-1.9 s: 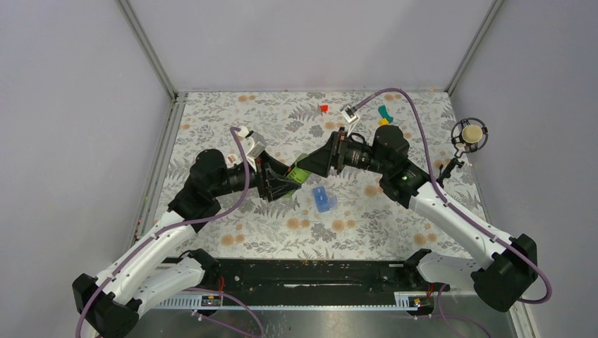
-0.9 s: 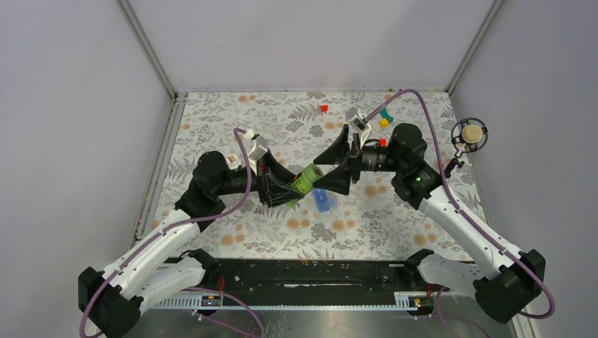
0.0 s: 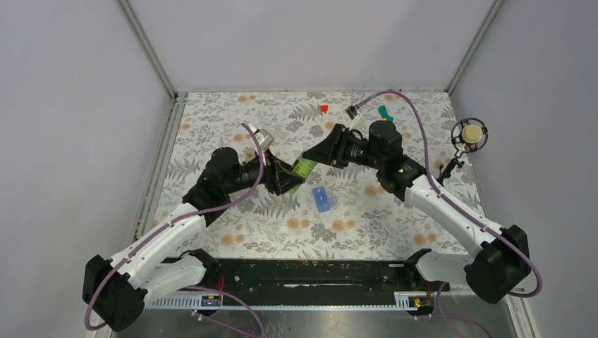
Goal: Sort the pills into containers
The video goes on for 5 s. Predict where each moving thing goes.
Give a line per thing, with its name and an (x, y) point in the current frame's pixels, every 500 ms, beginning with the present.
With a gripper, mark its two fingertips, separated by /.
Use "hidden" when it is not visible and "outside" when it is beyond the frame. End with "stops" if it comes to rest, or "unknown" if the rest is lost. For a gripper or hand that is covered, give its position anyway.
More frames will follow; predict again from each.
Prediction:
green pill bottle: (300, 175) (303, 185) (301, 178) (299, 179) (298, 180) (296, 176) (286, 165) (290, 177) (303, 199) hidden hidden
green bottle cap: (308, 161) (314, 171) (311, 163) (313, 169) (314, 175) (311, 217) (302, 242) stops
robot's left gripper: (297, 170)/(304, 178) (303, 181)/(306, 189) (300, 173)/(304, 182) (296, 169)/(302, 176) (298, 176)/(301, 187) (295, 171)/(300, 180) (281, 163)/(291, 167) (286, 174)/(295, 179) (298, 197)/(306, 207) (301, 198)/(307, 211) (305, 197)/(310, 210)
robot's right gripper: (303, 155)/(310, 157) (313, 173)/(314, 166) (309, 155)/(319, 153) (304, 157)/(310, 158) (313, 172)/(312, 165) (305, 159)/(310, 152) (314, 164)/(328, 165) (326, 195)/(342, 195) (338, 200)/(351, 201) (347, 204)/(361, 206) (348, 204)/(361, 206)

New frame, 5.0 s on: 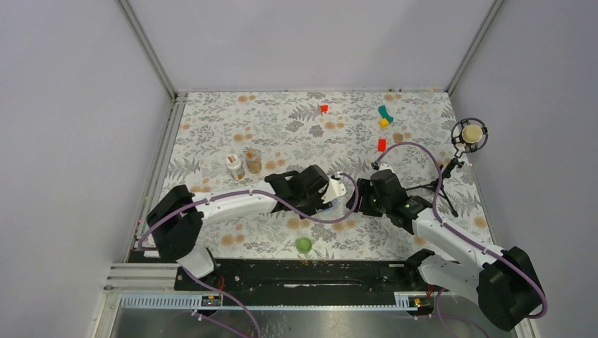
green pill bottle: hidden (306, 204) hidden hidden (287, 148) (282, 148) (259, 152) (252, 153) (248, 153) stops
green bottle cap: (304, 245) (304, 245) (304, 245) (304, 245) (304, 245) (304, 245) hidden hidden hidden (263, 242) (264, 231)
robot's left gripper: (306, 196)/(311, 209) (305, 198)/(310, 212) (303, 198)/(308, 212) (298, 178)/(306, 190) (281, 137)/(295, 146) (282, 146)/(293, 155) (254, 148)/(266, 156) (248, 149)/(261, 156) stops
robot's right gripper: (347, 204)/(361, 207) (347, 207)/(361, 210) (347, 207)/(361, 210) (344, 206)/(358, 208) (336, 214)/(351, 215) (318, 242)/(327, 237) (293, 252)/(302, 242) (298, 248)/(301, 245) (279, 247)/(279, 247) (257, 240)/(257, 240) (259, 226)/(259, 226)

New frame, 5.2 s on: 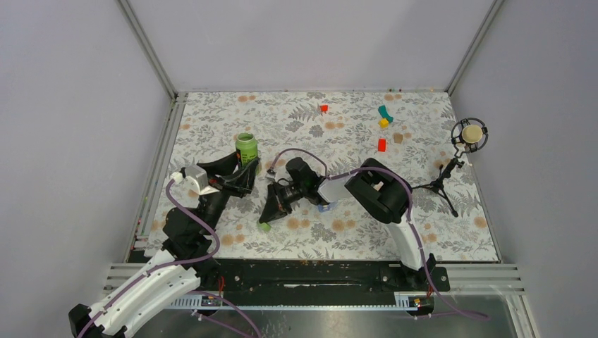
green pill bottle: (247, 152) (248, 153) (247, 154) (244, 154) (237, 154) (228, 155) stops
green bottle cap: (264, 226) (265, 220) (265, 217) (264, 216) (264, 215) (263, 214) hidden (262, 207) hidden (266, 206) (262, 212)
robot's left gripper: (244, 149)/(257, 156) (244, 150)/(257, 156) (245, 151)/(258, 157) (241, 151)/(254, 157) (230, 150)/(244, 156) (224, 149)/(238, 155) stops
robot's right gripper: (260, 221)/(261, 222) (261, 213)/(262, 213) (259, 208)/(265, 212) (263, 199)/(274, 204) (260, 217)/(281, 211) (256, 213)/(276, 205) (258, 212)/(264, 209) (260, 202)/(263, 202) (263, 204)/(267, 205) (264, 204)/(266, 205) (258, 211)/(259, 211)

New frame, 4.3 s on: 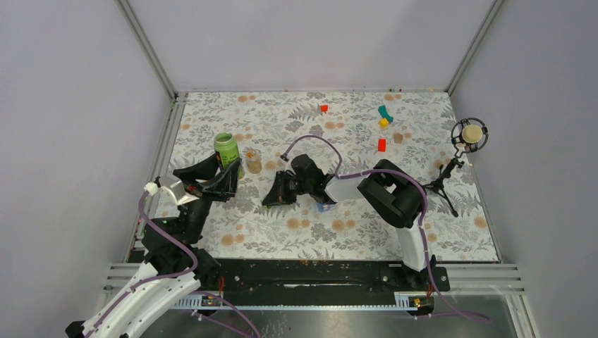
green bottle cap: (267, 204) (263, 210) (259, 216) (259, 216) (260, 215) (260, 212) hidden hidden hidden hidden (270, 206)
robot's left gripper: (225, 150)/(239, 156) (225, 150)/(239, 156) (226, 150)/(240, 156) (226, 149)/(240, 156) (226, 149)/(240, 155) (222, 149)/(236, 156) (214, 151)/(229, 157) stops
robot's right gripper: (264, 203)/(265, 203) (261, 209)/(262, 209) (257, 214)/(257, 215) (256, 215)/(258, 216) (257, 213)/(263, 215) (260, 208)/(275, 209) (242, 202)/(264, 195) (256, 201)/(269, 195) (252, 192)/(259, 189) (260, 195)/(264, 194) (260, 206)/(271, 202)

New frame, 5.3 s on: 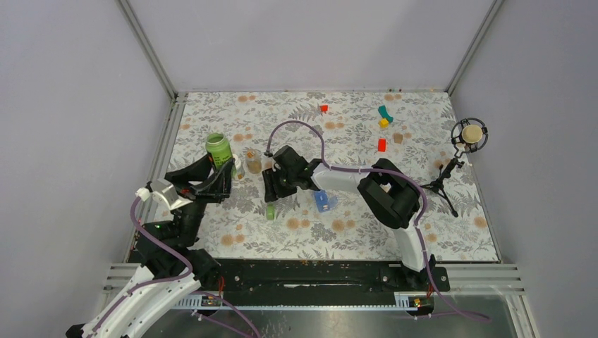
green pill bottle: (221, 156) (221, 156) (221, 156) (221, 156) (221, 156) (221, 156) (222, 156) (223, 156) (227, 155) (255, 160) (285, 187)
green bottle cap: (270, 212) (274, 214) (278, 216) (277, 221) (275, 222) (276, 218) (276, 218) (276, 218) hidden hidden (326, 181)
robot's left gripper: (218, 150)/(232, 156) (219, 149)/(233, 156) (218, 150)/(232, 156) (217, 150)/(231, 156) (217, 150)/(231, 156) (217, 150)/(232, 156) (218, 150)/(232, 156) (219, 149)/(233, 156) (221, 150)/(235, 156) (255, 156)/(268, 165) (294, 184)/(298, 200)
robot's right gripper: (267, 200)/(277, 196) (265, 204)/(285, 198) (274, 217)/(288, 212) (271, 223)/(277, 221) (267, 223)/(276, 218) (267, 216)/(284, 206) (271, 228)/(288, 212) (271, 223)/(285, 209) (278, 221)/(288, 211) (309, 193)/(323, 185) (321, 188)/(332, 177)

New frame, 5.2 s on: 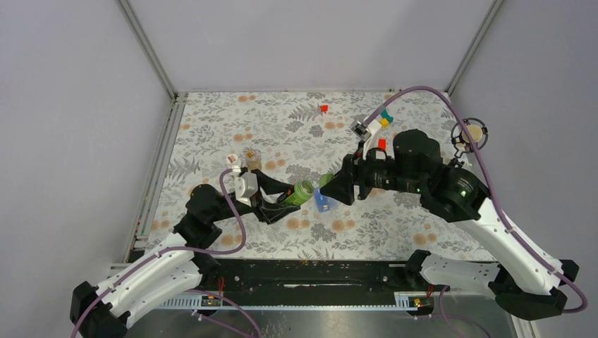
green bottle cap: (326, 181) (315, 190) (308, 189) stops
robot's right gripper: (320, 189)/(330, 178) (306, 196)/(316, 187) (305, 192)/(315, 184) (303, 185)/(313, 178) (300, 189)/(310, 180) (302, 186)/(311, 177) (304, 188)/(313, 178) (301, 187)/(310, 178) (301, 190)/(310, 181) stops

